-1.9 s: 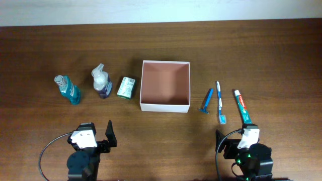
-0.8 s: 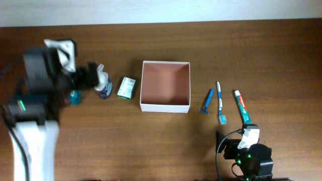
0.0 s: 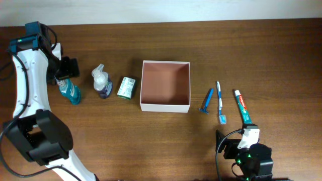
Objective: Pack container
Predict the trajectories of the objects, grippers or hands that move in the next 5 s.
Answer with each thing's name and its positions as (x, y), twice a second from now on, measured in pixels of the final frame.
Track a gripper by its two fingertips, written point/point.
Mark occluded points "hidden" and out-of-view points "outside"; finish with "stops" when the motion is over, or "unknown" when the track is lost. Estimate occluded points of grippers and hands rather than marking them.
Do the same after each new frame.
teal mouthwash bottle: (69, 90) (69, 90) (75, 56) (126, 41) (167, 60) (184, 72) stops
clear pump bottle with purple soap: (102, 82) (102, 82) (102, 82) (102, 82) (102, 82) (102, 82) hidden (102, 82) (104, 82) (107, 54) (158, 65)
robot's left gripper: (53, 83)/(76, 76) (59, 87)/(75, 82) (57, 78)/(65, 75) (119, 41)/(129, 43) (167, 70)/(175, 72) (167, 70)/(188, 77) (124, 38)/(153, 46) (87, 70)/(110, 71) (98, 83)/(108, 83) (98, 53)/(110, 54) (157, 66)/(167, 69)

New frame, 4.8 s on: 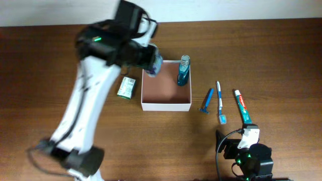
clear pump bottle with purple soap: (152, 61) (166, 72) (172, 77) stops
green and white soap box: (126, 88) hidden (126, 88) (126, 88) (126, 88) (135, 77) (148, 70) (156, 80) (155, 89) stops
robot's left gripper: (142, 56)/(154, 59) (163, 70)/(178, 76) (126, 49)/(153, 54) (106, 78)/(127, 80) (115, 91)/(132, 94) (114, 88)/(125, 90) (145, 71)/(157, 72) (141, 78)/(164, 80) (92, 45)/(126, 48) outside/(37, 83) outside/(49, 85)
robot's right gripper: (217, 131)/(240, 132) (217, 131)/(240, 132) (217, 131)/(240, 132) (217, 131)/(240, 132) (217, 131)/(240, 132) (217, 131)/(240, 132) (217, 131)/(240, 132) (217, 131)/(240, 132) (218, 126)/(240, 126) (209, 123)/(228, 119) (202, 91)/(217, 95)

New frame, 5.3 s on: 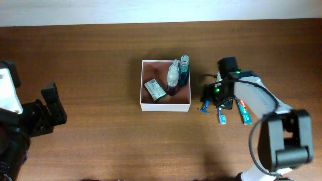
blue razor: (207, 102) (212, 104) (212, 104) (212, 104) (212, 104) (215, 107) (178, 90) hidden hidden (174, 97) (174, 97)
robot's right gripper: (201, 100)/(217, 105) (209, 110)/(212, 111) (213, 86)/(220, 87) (204, 101)/(215, 102) (205, 104)/(213, 105) (214, 109)/(214, 109) (181, 96)/(181, 96) (162, 93)/(162, 90) (182, 88)/(191, 80) (219, 95)/(231, 96) (219, 107)/(221, 107)

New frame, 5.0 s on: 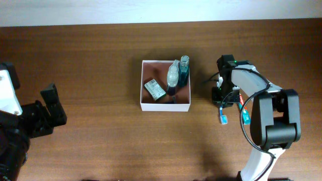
blue and white toothbrush: (221, 104) (219, 106) (201, 98) (183, 90) (167, 88) (165, 98) stops
teal and red toothpaste tube: (243, 107) (243, 107) (243, 107) (243, 107) (243, 107) (243, 107) (243, 107) (242, 107) (236, 108) (220, 105) (187, 97)
robot's right gripper: (219, 107)/(221, 107) (219, 109)/(219, 109) (211, 97)/(211, 97) (178, 90)/(178, 90) (169, 92)/(172, 84) (194, 81)/(208, 72) (236, 87)/(253, 89) (234, 99)/(247, 101) (237, 106)/(237, 106) (224, 94)/(225, 94) (186, 85)/(187, 85)

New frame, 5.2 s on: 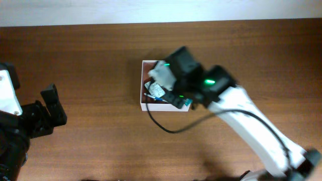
teal and red toothpaste tube: (174, 94) hidden (167, 101) stops
robot's left gripper: (4, 96)/(54, 85) (4, 96)/(54, 85) (4, 96)/(54, 85) (4, 96)/(54, 85) (4, 96)/(54, 85) (4, 96)/(54, 85) (4, 96)/(54, 85) (4, 96)/(54, 85) (4, 104)/(51, 91) (55, 107)/(86, 98) (78, 123)/(104, 118)
robot's right gripper: (170, 90)/(170, 90) (163, 86)/(166, 77) (167, 92)/(186, 70) (229, 86)/(269, 77) (282, 120)/outside (232, 122)/(258, 125) (223, 130)/(245, 132) stops

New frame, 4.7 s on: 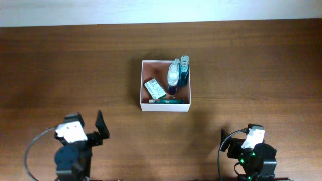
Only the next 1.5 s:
robot's left gripper: (69, 117)/(97, 111) (80, 125)/(106, 120) stops

